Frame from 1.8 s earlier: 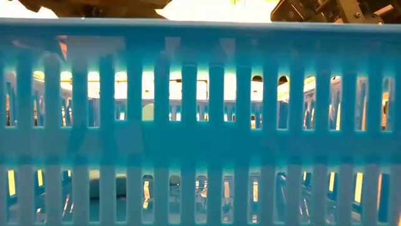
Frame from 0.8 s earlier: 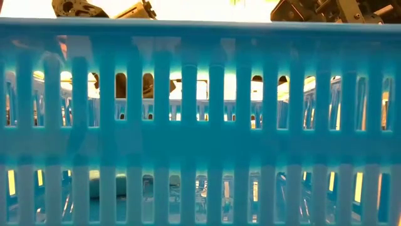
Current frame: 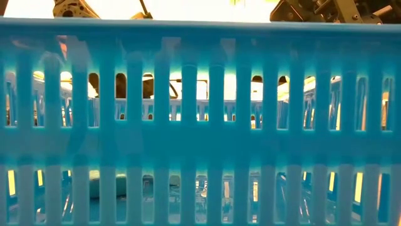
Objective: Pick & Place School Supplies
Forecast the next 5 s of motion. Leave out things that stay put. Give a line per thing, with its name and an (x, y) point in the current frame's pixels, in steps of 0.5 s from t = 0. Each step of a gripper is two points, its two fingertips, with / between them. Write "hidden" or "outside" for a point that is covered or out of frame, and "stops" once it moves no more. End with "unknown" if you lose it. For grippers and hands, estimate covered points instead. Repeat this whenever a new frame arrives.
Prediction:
white eraser with black lettering: hidden hidden hidden hidden (157, 6) hidden hidden hidden (204, 195) (214, 200) (214, 200)
left gripper: (152, 179)/(169, 176) (150, 176)/(167, 173) (124, 121)/(139, 116) (132, 76)/(149, 70) (139, 31)/(160, 25) (161, 45)/(180, 39) (176, 68)/(195, 62) (176, 74)/(200, 69) (175, 71)/(207, 67) (165, 76)/(198, 71) (160, 114)/(188, 111)

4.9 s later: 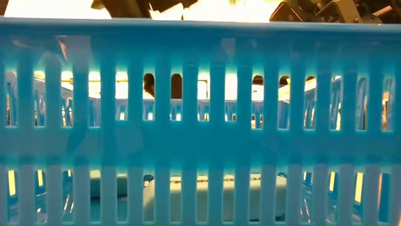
white eraser: hidden hidden hidden hidden hidden hidden (165, 95) hidden hidden hidden (190, 99)
left gripper: (160, 107)/(188, 104) (160, 143)/(188, 139) (160, 173)/(187, 169) (164, 176)/(182, 173) (165, 176)/(180, 173) (166, 160)/(181, 156) (157, 97)/(172, 92) (130, 50)/(145, 44) outside outside (175, 100)/(191, 95)
right gripper: (249, 85)/(273, 88) (249, 85)/(273, 88) (249, 85)/(273, 88) (249, 85)/(273, 88) (249, 85)/(273, 88) (249, 85)/(273, 88) (248, 87)/(271, 90) (243, 97)/(257, 100) stops

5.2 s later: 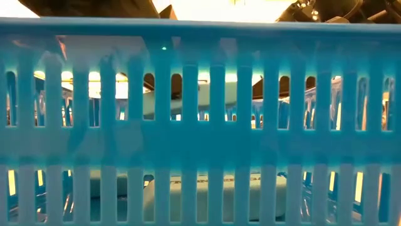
white eraser: (190, 99) (190, 109) hidden hidden hidden hidden hidden hidden hidden hidden hidden
left gripper: (175, 100)/(191, 95) (174, 103)/(200, 97) (163, 66)/(197, 63) (139, 66)/(173, 61) (116, 66)/(148, 60) (107, 66)/(138, 60) stops
right gripper: (243, 97)/(257, 100) (243, 97)/(257, 100) (243, 97)/(257, 100) (245, 117)/(263, 121) (247, 136)/(270, 141) (241, 163)/(266, 168) (244, 175)/(258, 177) (247, 173)/(256, 175) (259, 135)/(267, 138) (273, 111)/(281, 114) (295, 122)/(303, 124)

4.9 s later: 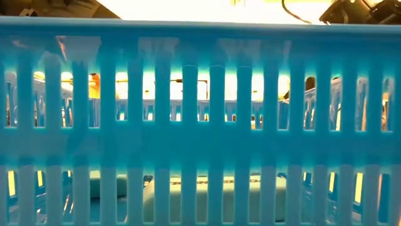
left gripper: (107, 66)/(138, 60) (107, 66)/(138, 60) (107, 66)/(138, 60) (108, 79)/(139, 67) stops
right gripper: (291, 116)/(300, 119) (310, 144)/(318, 147) (326, 171)/(334, 173) (327, 175)/(338, 177) (324, 174)/(343, 177) (320, 169)/(341, 173) (305, 150)/(327, 153) (282, 121)/(304, 125) (256, 117)/(278, 122) (226, 138)/(250, 143) (217, 164)/(241, 169)

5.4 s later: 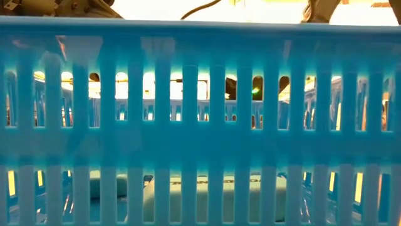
right gripper: (222, 169)/(241, 173) (233, 154)/(253, 157) (237, 160)/(258, 164) (240, 171)/(261, 175) (242, 175)/(260, 177) (245, 176)/(257, 178) (247, 176)/(254, 178) (247, 176)/(254, 178) (249, 166)/(256, 168) (250, 156)/(258, 158) (252, 128)/(259, 131)

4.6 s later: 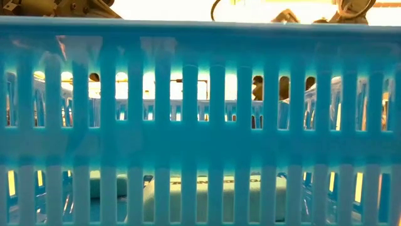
yellow pen: hidden (254, 122) (269, 117) (287, 104) (298, 96) hidden hidden hidden hidden hidden hidden
left gripper: (108, 82)/(139, 69) (108, 82)/(139, 69) (108, 82)/(139, 69) (108, 82)/(139, 69) (108, 82)/(139, 69) (108, 82)/(139, 69) (108, 82)/(139, 69) (108, 82)/(139, 69) (124, 74)/(156, 64) (136, 100)/(165, 93) (138, 137)/(166, 131)
right gripper: (251, 154)/(258, 156) (252, 122)/(259, 124) (267, 115)/(274, 117) (284, 102)/(292, 105) (297, 101)/(305, 103) (308, 127)/(316, 130) (320, 159)/(332, 162) (319, 162)/(339, 165) (317, 113)/(339, 116) (316, 63)/(338, 66) (316, 53)/(338, 56)

